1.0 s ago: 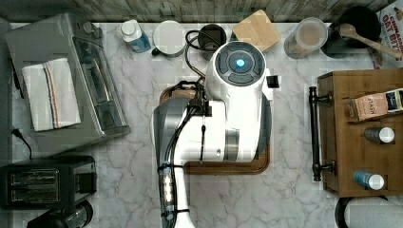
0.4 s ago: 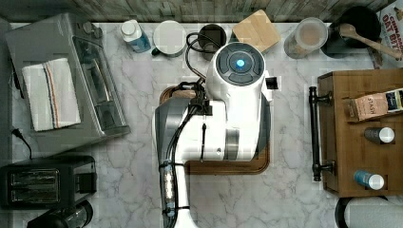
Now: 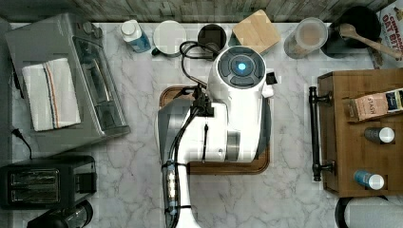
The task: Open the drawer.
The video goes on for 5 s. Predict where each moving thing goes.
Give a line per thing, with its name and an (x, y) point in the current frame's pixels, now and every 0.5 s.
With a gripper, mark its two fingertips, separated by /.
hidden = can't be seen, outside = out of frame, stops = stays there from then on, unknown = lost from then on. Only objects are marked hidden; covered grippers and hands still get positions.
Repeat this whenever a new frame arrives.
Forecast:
gripper: (236, 115)/(207, 100) (251, 110)/(221, 108) (290, 108)/(260, 107) (312, 108)/(281, 110) (328, 111)/(297, 113) (336, 119)/(306, 120) (332, 119)/(302, 118) (326, 127)/(299, 125) (321, 131)/(295, 128) (320, 130)/(294, 129) (314, 130)/(288, 130)

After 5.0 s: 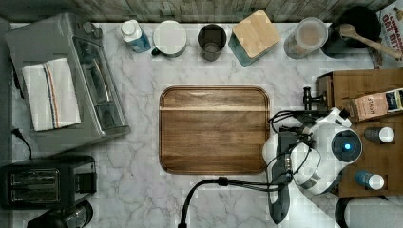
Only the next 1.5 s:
wooden drawer with black handle: (353, 134) (331, 134) (303, 135) (295, 135)
gripper: (314, 130)/(288, 130) (292, 130)/(267, 130) (262, 130)/(238, 129) (256, 132)/(231, 131)

